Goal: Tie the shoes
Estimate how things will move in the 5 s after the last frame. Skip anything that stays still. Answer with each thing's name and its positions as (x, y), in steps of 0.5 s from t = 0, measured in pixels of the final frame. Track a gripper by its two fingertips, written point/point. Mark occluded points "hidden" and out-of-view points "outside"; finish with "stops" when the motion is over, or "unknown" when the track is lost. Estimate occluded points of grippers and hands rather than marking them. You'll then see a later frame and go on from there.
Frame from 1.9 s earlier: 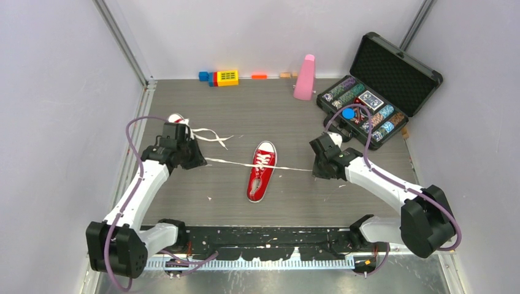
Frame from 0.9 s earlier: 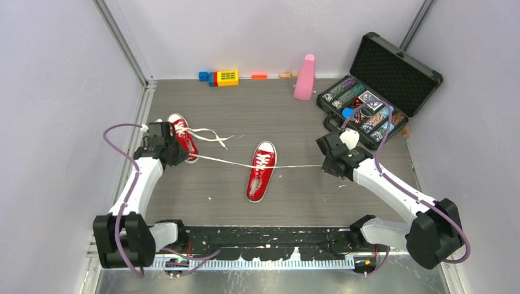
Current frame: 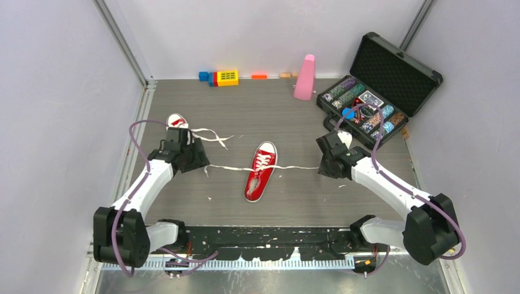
robot's left gripper: (196, 167)/(208, 163) (230, 180)/(232, 180) (246, 194)/(247, 194) (251, 191)/(252, 191) (230, 172)/(246, 178) (237, 169)/(248, 179) (239, 171)/(247, 179) (243, 174)/(243, 174) (245, 172)/(246, 173) (249, 174)/(249, 174) (252, 171)/(253, 171)
robot's right gripper: (323, 172)/(327, 173) (300, 172)/(310, 174) (284, 177)/(290, 178) (284, 174)/(291, 175) (289, 174)/(297, 175) (291, 175)/(299, 176) (291, 177)/(298, 178) (292, 178)/(297, 178) (291, 174)/(297, 174) (268, 166)/(275, 166) (254, 162)/(261, 162)

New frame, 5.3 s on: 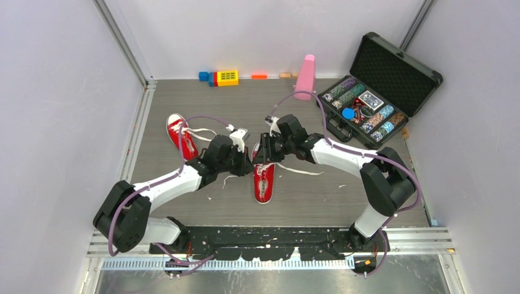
robot's left gripper: (254, 168)/(254, 168) (253, 164)/(253, 164) (243, 169)/(260, 174) (247, 165)/(265, 172) (257, 162)/(266, 168) (257, 164)/(262, 168) (258, 167)/(258, 167) (257, 168)/(257, 168) (243, 158)/(260, 170) (250, 156)/(262, 169) (261, 158)/(266, 166)

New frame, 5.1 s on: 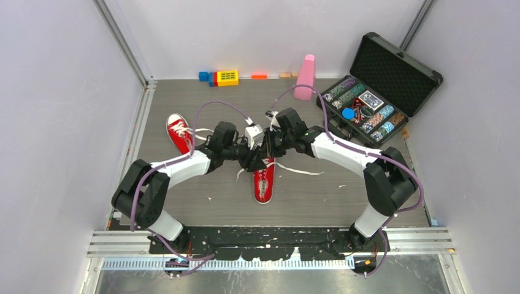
robot's left gripper: (262, 159)/(266, 166) (258, 162)/(261, 165) (255, 163)/(260, 167) (253, 161)/(261, 167) (258, 162)/(259, 163) (254, 162)/(260, 167) (251, 159)/(262, 168) (260, 158)/(265, 164) stops

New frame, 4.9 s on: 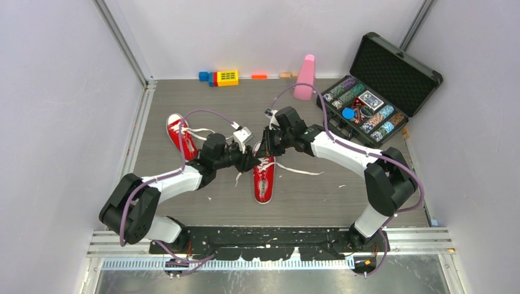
robot's right gripper: (257, 156)/(257, 156) (258, 156)/(258, 156) (257, 156)/(259, 156) (269, 147)/(283, 149) (284, 151)/(293, 163) (276, 151)/(281, 163) (277, 154)/(281, 166) (277, 156)/(282, 167) (276, 159)/(278, 165) (284, 156)/(284, 156) (277, 153)/(277, 153)

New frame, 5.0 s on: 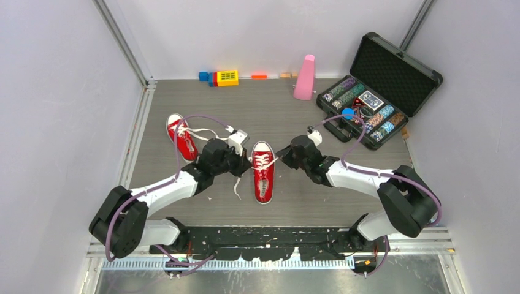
robot's left gripper: (251, 163)/(251, 164) (255, 162)/(255, 162) (257, 161)/(257, 161) (255, 164)/(255, 164) (254, 164)/(255, 164) (254, 164)/(254, 164) (253, 163)/(253, 163) (253, 163)/(253, 163) (257, 161)/(257, 161) (261, 161)/(261, 161) (263, 161)/(263, 161)
robot's right gripper: (279, 153)/(279, 153) (270, 156)/(270, 156) (273, 150)/(273, 150) (269, 144)/(269, 144) (269, 141)/(270, 142) (275, 143)/(275, 143) (288, 157)/(288, 157) (287, 158)/(287, 158) (280, 154)/(280, 154) (271, 154)/(271, 154) (267, 153)/(267, 153)

